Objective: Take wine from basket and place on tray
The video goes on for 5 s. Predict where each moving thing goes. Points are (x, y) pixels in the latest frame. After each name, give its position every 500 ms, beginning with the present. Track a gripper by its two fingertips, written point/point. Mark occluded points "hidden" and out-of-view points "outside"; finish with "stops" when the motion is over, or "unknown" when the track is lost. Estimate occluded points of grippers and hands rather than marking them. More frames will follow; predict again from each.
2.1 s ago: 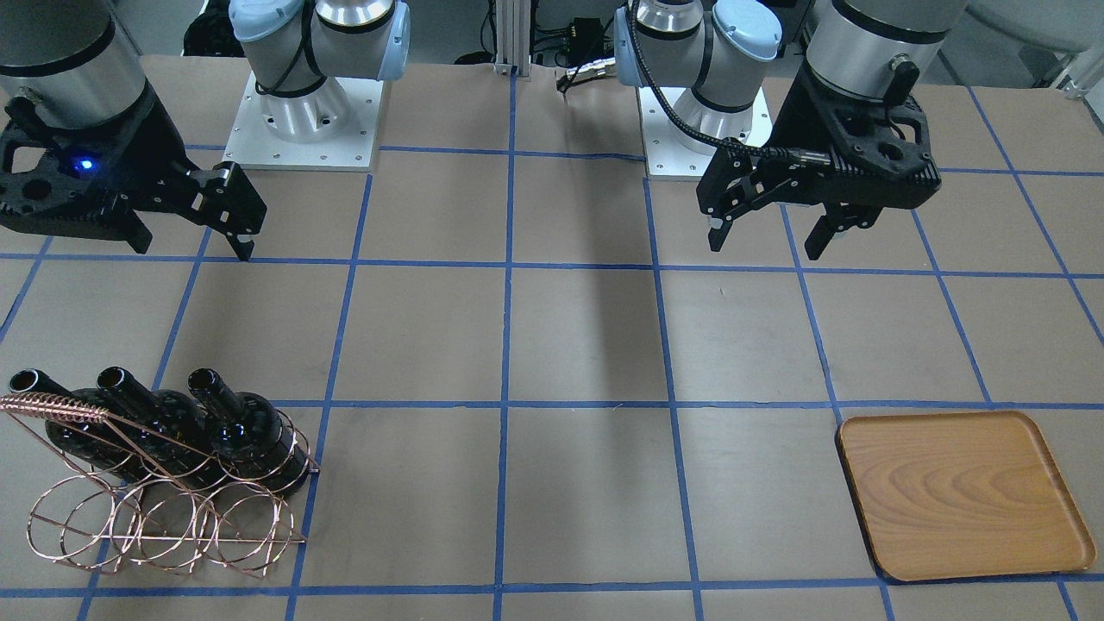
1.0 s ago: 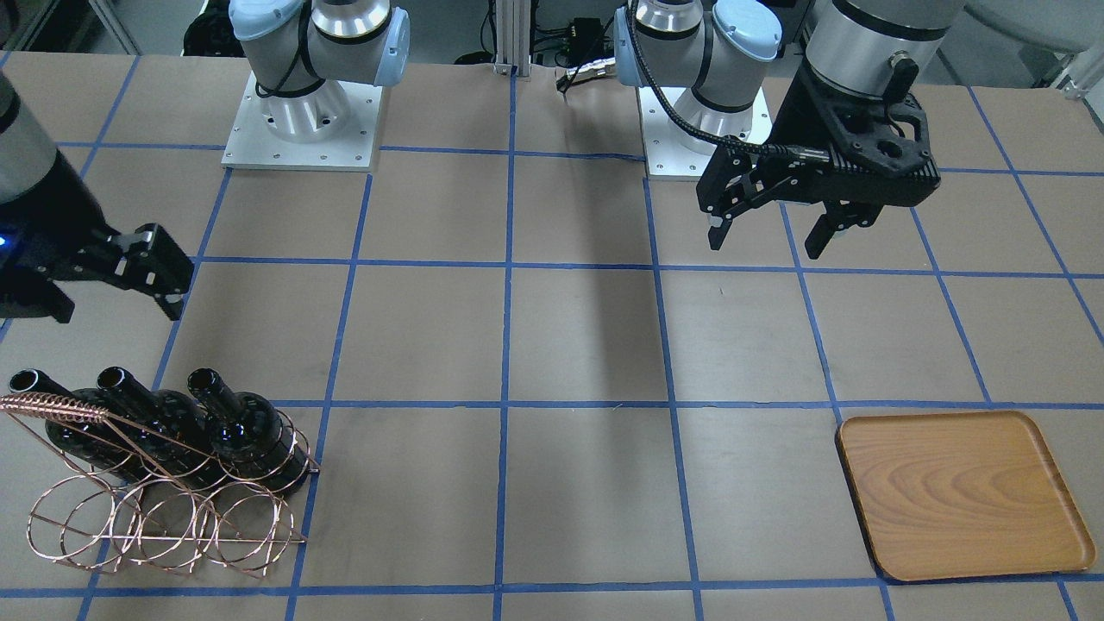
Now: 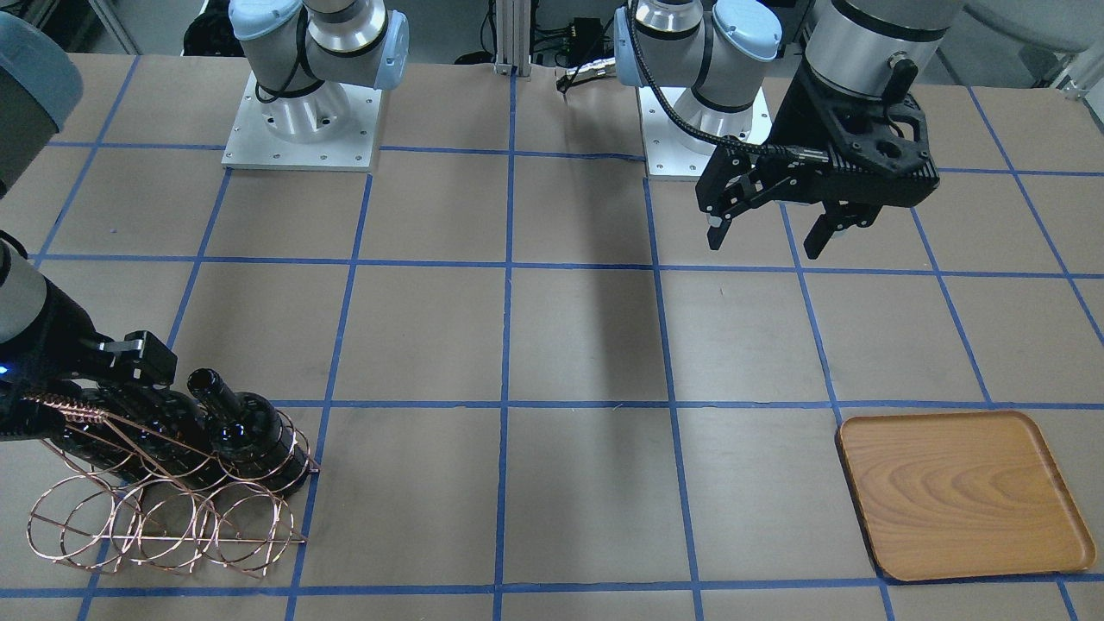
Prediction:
dark wine bottle: (167, 430) (155, 418) (143, 407) (188, 376) (254, 338) (321, 301) (424, 293) (515, 293) (531, 307) (547, 321) (549, 323)
robot's left gripper: (807, 245)/(716, 240) (808, 242)/(717, 237) (808, 241)/(718, 236) (812, 237)/(720, 232) (815, 233)/(722, 228) (825, 224)/(732, 220) (838, 221)/(745, 218) stops
robot's right gripper: (158, 373)/(74, 378) (142, 371)/(105, 373) (120, 355)/(84, 356) (66, 257)/(23, 256) (133, 203)/(93, 200) (303, 224)/(271, 220) (431, 226)/(403, 221) (523, 227)/(497, 221) (551, 243)/(525, 237) (553, 248)/(529, 242) (556, 253)/(530, 248)

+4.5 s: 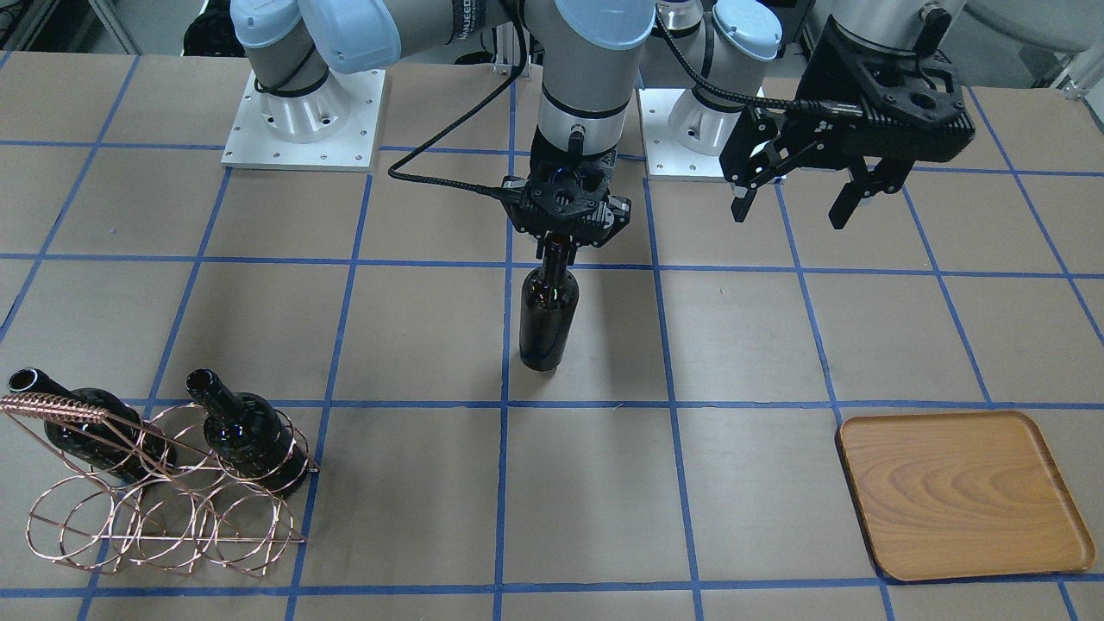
robot's left gripper: (833, 216)/(741, 214) (832, 217)/(739, 214) (831, 218)/(739, 215) (787, 230)/(700, 228) (676, 240)/(595, 245) (613, 255)/(538, 259) (597, 256)/(525, 257) (599, 252)/(537, 254) (592, 267)/(534, 268) stops
robot's right gripper: (554, 249)/(529, 243) (556, 254)/(530, 248) (560, 250)/(485, 237) (419, 254)/(328, 246) (287, 231)/(185, 225) stops

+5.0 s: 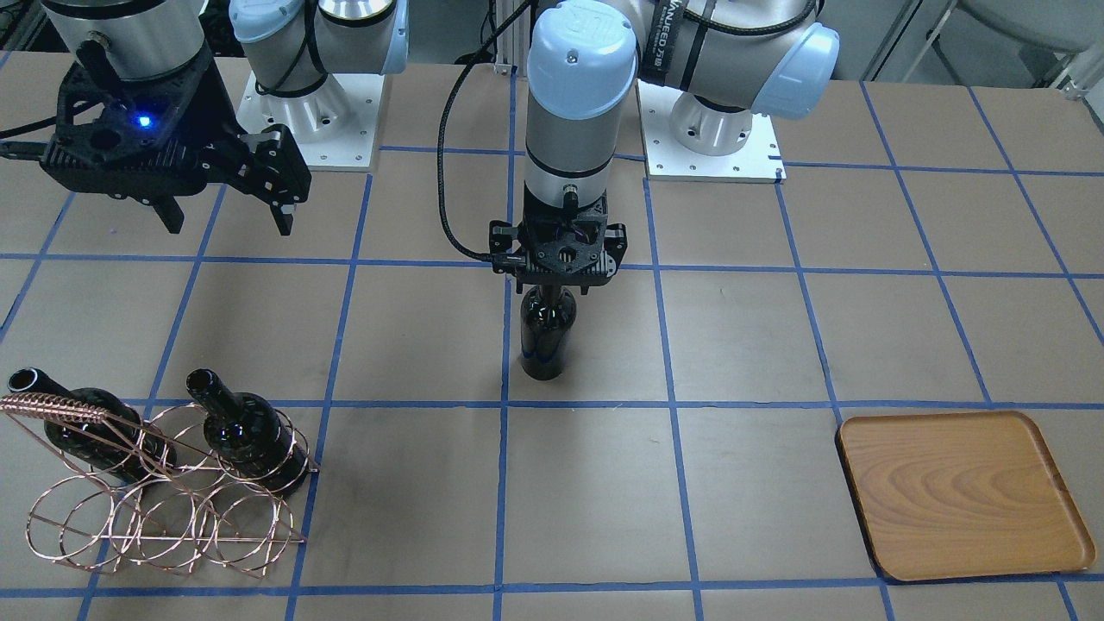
dark wine bottle: (549, 323) (549, 323) (549, 322) (677, 324) (873, 345) (920, 378) (966, 411) (1003, 439) stops
robot's left gripper: (589, 271)/(532, 272) (583, 270)/(540, 270) (576, 267)/(550, 268) (717, 254)/(687, 253) (1004, 291)/(974, 292) (1101, 358)/(1071, 357) (1102, 384)/(1074, 383) (1093, 386)/(1065, 384) outside/(1057, 377) outside/(1054, 314) (935, 280)/(856, 270)

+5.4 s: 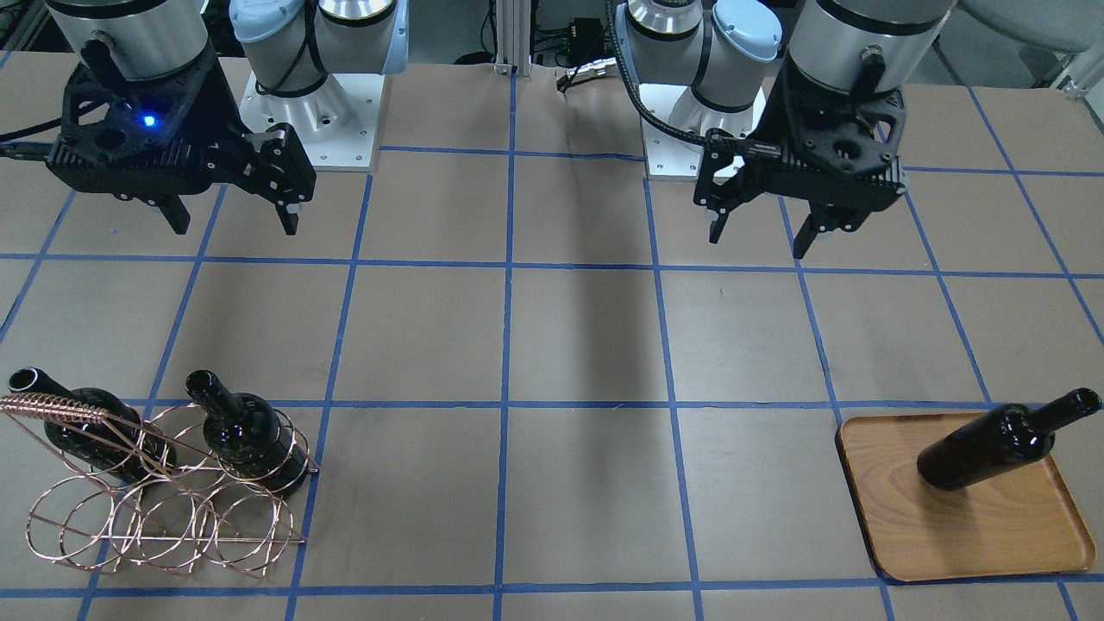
robot's left gripper: (799, 248)/(722, 235) (797, 190)/(720, 188) (814, 170)/(738, 170) (822, 167)/(741, 166) (826, 163)/(740, 161) (830, 161)/(741, 159) (830, 160)/(741, 159) (827, 160)/(739, 159) (828, 159)/(740, 158) stops

